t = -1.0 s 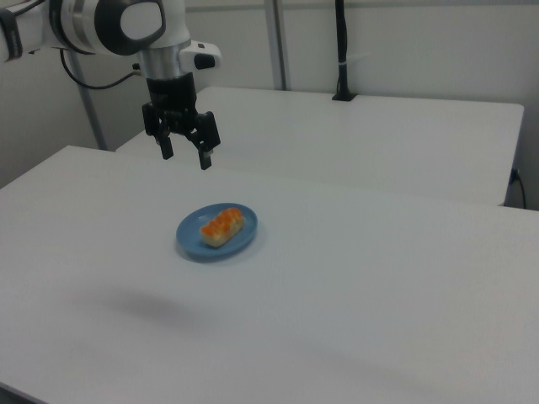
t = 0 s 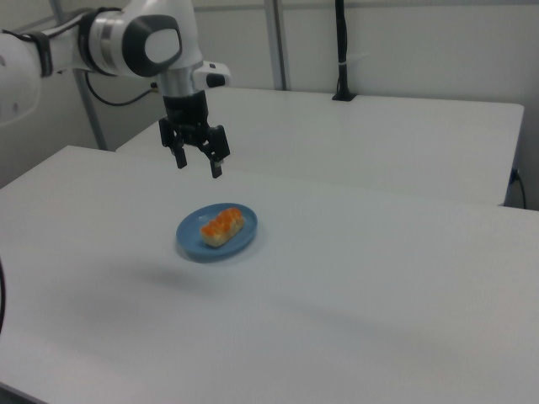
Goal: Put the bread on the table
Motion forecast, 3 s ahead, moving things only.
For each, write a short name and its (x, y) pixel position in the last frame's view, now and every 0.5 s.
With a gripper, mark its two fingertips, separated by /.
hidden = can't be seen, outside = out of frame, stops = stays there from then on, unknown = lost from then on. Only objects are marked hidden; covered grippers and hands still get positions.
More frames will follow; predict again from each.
bread roll with orange top: (222, 227) (222, 227) (210, 220) (191, 209) (181, 225) (175, 256) (170, 287)
gripper: (217, 176)/(185, 168) (234, 207)/(206, 200) (233, 230)/(209, 224) (218, 209)/(205, 206) (173, 249)/(154, 247) (186, 287)/(162, 283) (191, 247)/(157, 244)

